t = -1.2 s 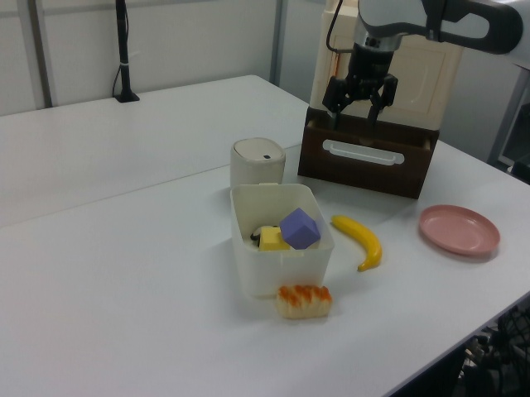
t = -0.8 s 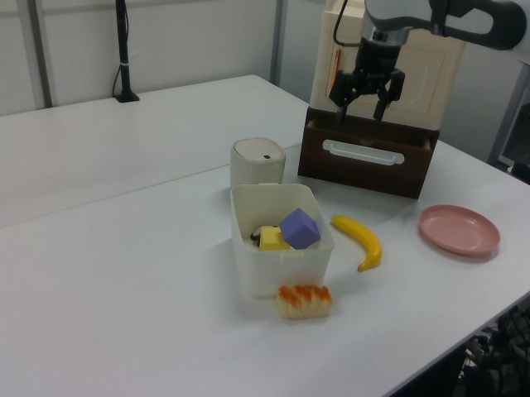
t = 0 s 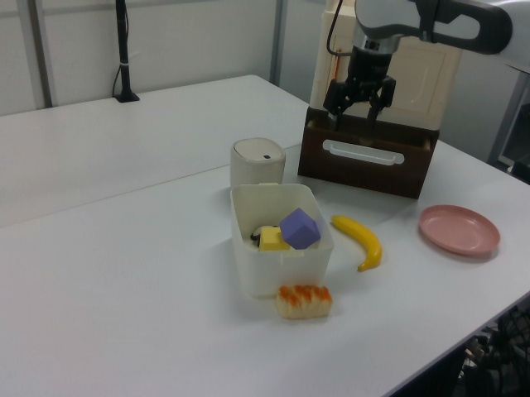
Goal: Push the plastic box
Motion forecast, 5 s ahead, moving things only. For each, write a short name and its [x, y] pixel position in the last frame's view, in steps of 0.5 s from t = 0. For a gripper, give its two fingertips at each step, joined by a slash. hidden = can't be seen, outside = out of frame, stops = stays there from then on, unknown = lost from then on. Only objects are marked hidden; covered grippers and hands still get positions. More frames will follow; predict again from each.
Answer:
white plastic box: [280, 239] [280, 239] [280, 239] [280, 239] [280, 239] [280, 239] [280, 239] [277, 239] [259, 238] [231, 237] [209, 237]
purple block: [300, 229] [300, 229] [300, 229] [300, 229] [300, 229] [300, 229] [300, 229] [297, 229] [280, 229] [253, 228] [233, 228]
yellow block: [274, 241] [274, 241] [274, 241] [274, 241] [274, 241] [274, 241] [274, 241] [272, 241] [256, 240] [229, 239] [208, 238]
gripper: [369, 126]/[336, 130] [365, 134]/[346, 146] [361, 159]/[366, 178] [343, 183]/[353, 204] [340, 193]/[351, 214] [333, 202]/[344, 223] [327, 200]/[337, 222] [322, 210]/[330, 232] [304, 208]/[308, 232] [279, 212]/[282, 238] [256, 209]/[257, 236]

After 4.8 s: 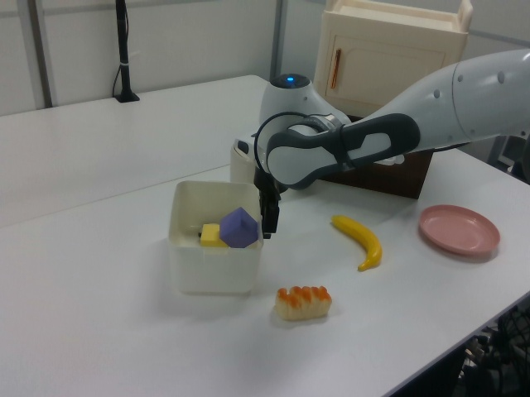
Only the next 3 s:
white plastic box: [215, 237] [201, 237] stops
purple block: [238, 228] [225, 228] stops
yellow block: [214, 238] [200, 238] stops
gripper: [264, 210]/[265, 237] [248, 210]/[249, 237] [257, 191]/[256, 219] [323, 156]/[317, 179] [351, 151]/[321, 163] [372, 143]/[336, 149] [364, 152]/[329, 158]

